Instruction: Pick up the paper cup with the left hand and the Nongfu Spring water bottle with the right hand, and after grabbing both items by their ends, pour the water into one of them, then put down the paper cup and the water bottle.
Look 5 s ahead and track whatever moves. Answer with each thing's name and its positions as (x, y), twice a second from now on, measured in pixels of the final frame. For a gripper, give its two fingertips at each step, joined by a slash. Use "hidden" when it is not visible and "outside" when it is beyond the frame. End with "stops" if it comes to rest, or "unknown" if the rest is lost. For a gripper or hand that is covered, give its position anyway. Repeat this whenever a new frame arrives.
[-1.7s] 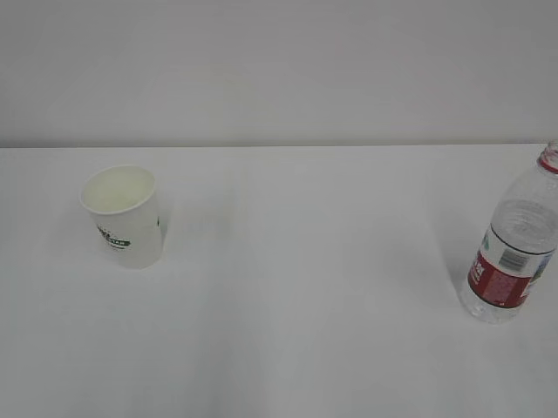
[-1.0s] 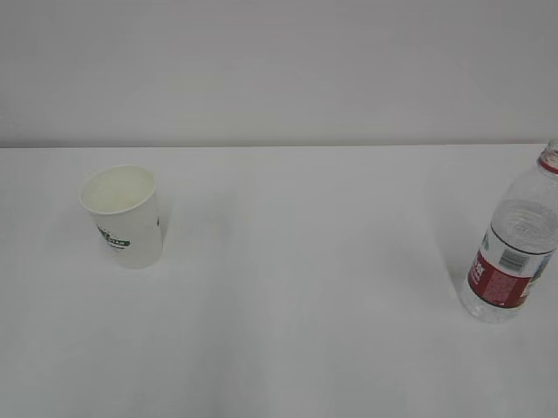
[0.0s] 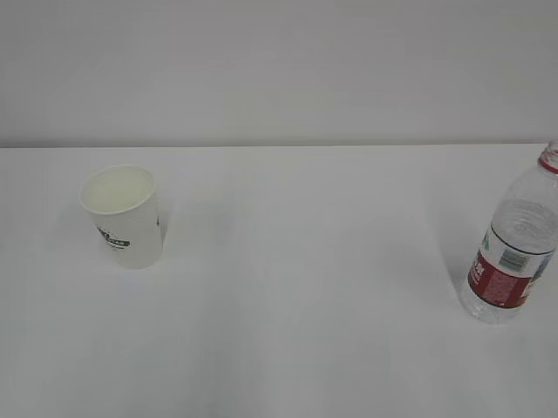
robot's left gripper: outside outside outside outside outside outside outside outside/(16, 112) (13, 139)/(49, 149) (27, 178)/(61, 186) (55, 181)/(87, 190)

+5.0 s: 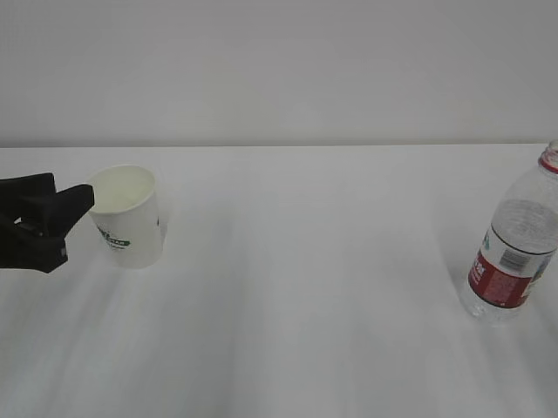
robot's left gripper: (55, 181)/(87, 190) (62, 188)/(93, 195) (68, 190)/(98, 196) (79, 227)/(107, 234) (79, 252)/(107, 260) (81, 252)/(109, 261) stops
robot's right gripper: outside outside (538, 258)/outside (512, 267)/(556, 267) (510, 275)/(556, 272) (522, 273)/outside (518, 275)/outside (495, 278)/(548, 278) (487, 298)/(539, 298) (482, 283)/(534, 283) (478, 263)/(530, 264)

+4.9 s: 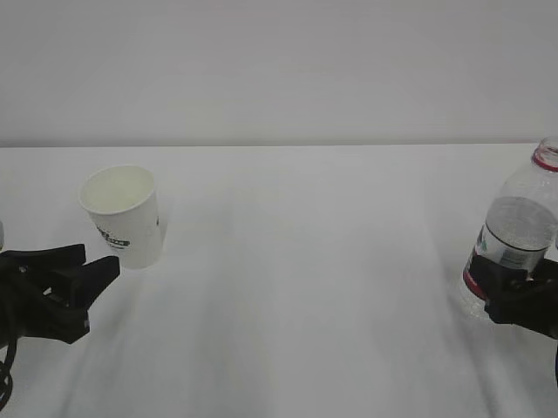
robot's left gripper: (85, 254)/(113, 263) (85, 254)/(113, 263) (85, 254)/(113, 263) (85, 254)/(113, 263) (85, 254)/(113, 263) (86, 254)/(113, 264) (92, 289)/(119, 298) (81, 275)/(124, 284) (96, 248)/(143, 256) (93, 242)/(141, 248) (105, 232)/(151, 237)
robot's right gripper: (479, 270)/(531, 270) (472, 254)/(528, 255) (466, 255)/(520, 256) (464, 244)/(517, 245) (469, 242)/(508, 242) (468, 242)/(507, 243) (465, 257)/(504, 255) (467, 249)/(505, 246) stops

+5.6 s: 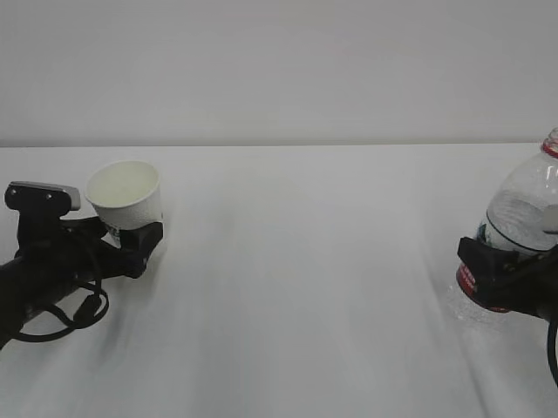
white paper cup: (127, 211) (132, 209) (134, 204) (137, 201) (140, 198) (148, 199) (176, 205) (202, 222) (225, 243) (272, 252) (322, 258)
clear water bottle with red label: (511, 236) (511, 236) (511, 236) (511, 236) (511, 236) (511, 236) (511, 236) (511, 237) (511, 237) (518, 231) (532, 223)
robot's left gripper: (112, 224)/(158, 230) (119, 228)/(163, 234) (124, 218)/(168, 223) (130, 210)/(169, 215) (133, 210)/(167, 215) (136, 211)/(169, 216) (175, 210)/(204, 226) (200, 230)/(224, 251) (221, 253)/(238, 281) (283, 258)/(300, 294) (315, 261)/(334, 299)
robot's right gripper: (466, 250)/(505, 246) (466, 250)/(505, 247) (466, 250)/(505, 247) (466, 250)/(505, 247) (466, 250)/(505, 247) (466, 250)/(505, 247) (466, 250)/(505, 247) (467, 251)/(506, 247) (467, 253)/(506, 248) (470, 257)/(510, 252) (488, 227)/(530, 222)

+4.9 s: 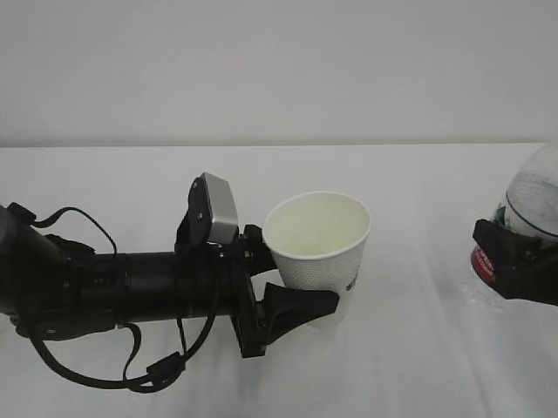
white paper cup: (316, 254) (337, 272) (359, 296) (367, 313) (388, 319) (409, 311) (418, 311) (427, 311) stops
clear water bottle with red label: (527, 224) (548, 220) (556, 233) (556, 231) (556, 221) (556, 220) (556, 223) (556, 226) (556, 226) (556, 222) (556, 218)
robot's left gripper: (312, 259)/(331, 298) (334, 278)/(353, 320) (353, 301)/(371, 348) (353, 312)/(370, 361) (362, 323)/(381, 374) (408, 314)/(430, 369) (412, 316)/(436, 369) (407, 313)/(432, 363) stops
robot's right gripper: (483, 231)/(525, 226) (505, 226)/(549, 220) (522, 242)/outside (521, 231)/outside (521, 243)/outside (522, 248)/outside (523, 250)/outside (525, 252)/outside (525, 252)/outside (524, 251)/outside (522, 242)/outside

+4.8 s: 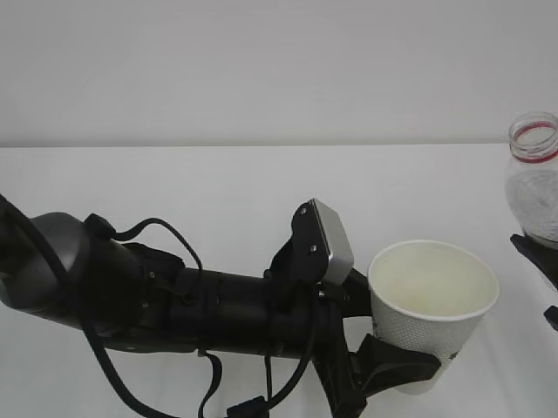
white paper cup: (430, 311) (432, 316) (434, 323) stops
clear water bottle with red label: (556, 216) (556, 222) (556, 228) (556, 230) (556, 224) (556, 222) (556, 215) (556, 209) (556, 203) stops
robot's left gripper: (407, 313)/(431, 363) (409, 321)/(432, 373) stops
robot's right gripper: (522, 241)/outside (524, 244)/(556, 200) (526, 245)/(554, 198) (528, 246)/(553, 197) (532, 235)/(555, 185) (537, 233)/outside (540, 226)/outside (545, 219)/outside (548, 212)/outside stops

